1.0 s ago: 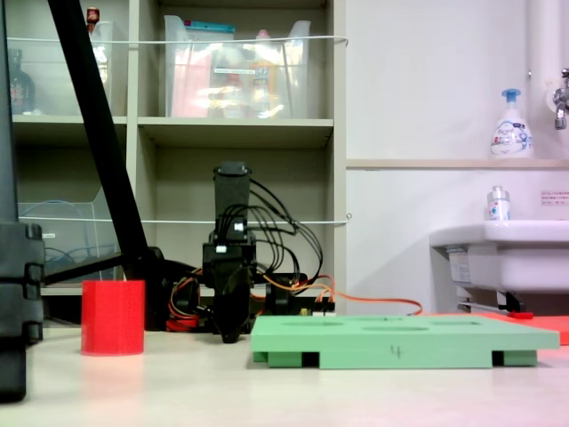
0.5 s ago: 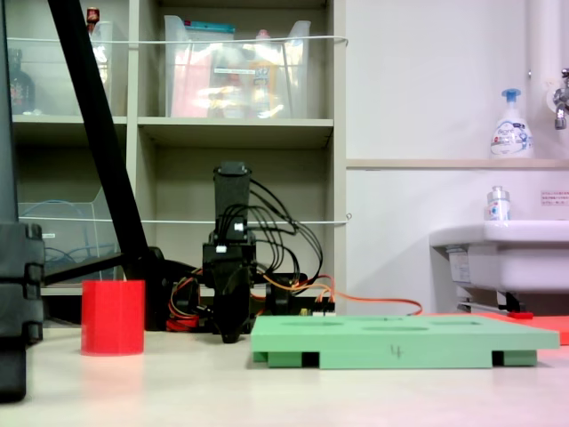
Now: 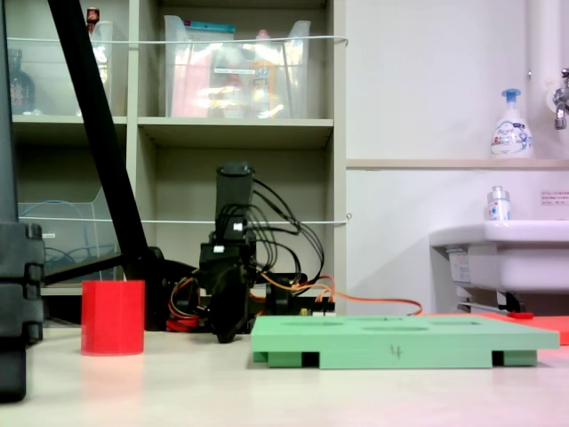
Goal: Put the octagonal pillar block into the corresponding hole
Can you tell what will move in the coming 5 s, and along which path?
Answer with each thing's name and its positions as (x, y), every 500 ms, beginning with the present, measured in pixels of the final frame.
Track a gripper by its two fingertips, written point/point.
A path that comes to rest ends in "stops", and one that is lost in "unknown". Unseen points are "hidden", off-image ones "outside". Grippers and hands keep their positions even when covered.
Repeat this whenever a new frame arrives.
red octagonal pillar block: (113, 318) (113, 318) (113, 318) (113, 318) (113, 318) (113, 318) (115, 316) (121, 314) (169, 269) (257, 222) (314, 250)
gripper: (231, 383)/(233, 357) (201, 382)/(206, 359) (199, 356)/(207, 349) (186, 289)/(199, 279) (167, 265)/(173, 263) (160, 283)/(166, 291) (162, 295)/(166, 307) (162, 290)/(170, 305) (171, 257)/(191, 255) (225, 228)/(284, 218) (262, 247)/(328, 244)

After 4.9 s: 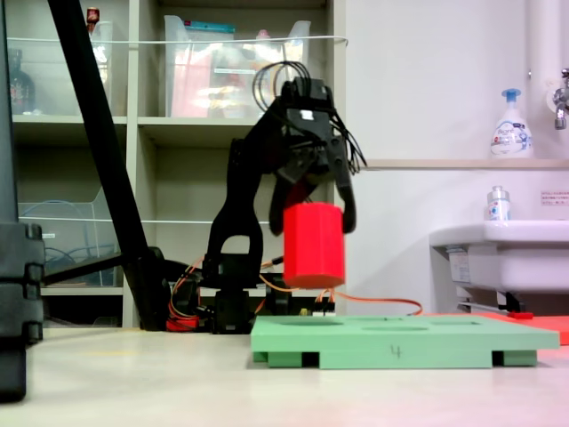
red octagonal pillar block: (314, 246) (315, 267) (319, 276) (320, 286) (316, 295) (314, 304) (312, 312) (310, 318) stops
gripper: (261, 243)/(326, 239) (263, 257)/(328, 256) (269, 270)/(333, 273) (266, 270)/(330, 274) (264, 274)/(325, 279) (261, 284)/(321, 293) (239, 273)/(320, 286) (240, 221)/(309, 207) (234, 215)/(272, 186) (231, 357)/(243, 330) (235, 382)/(240, 355)

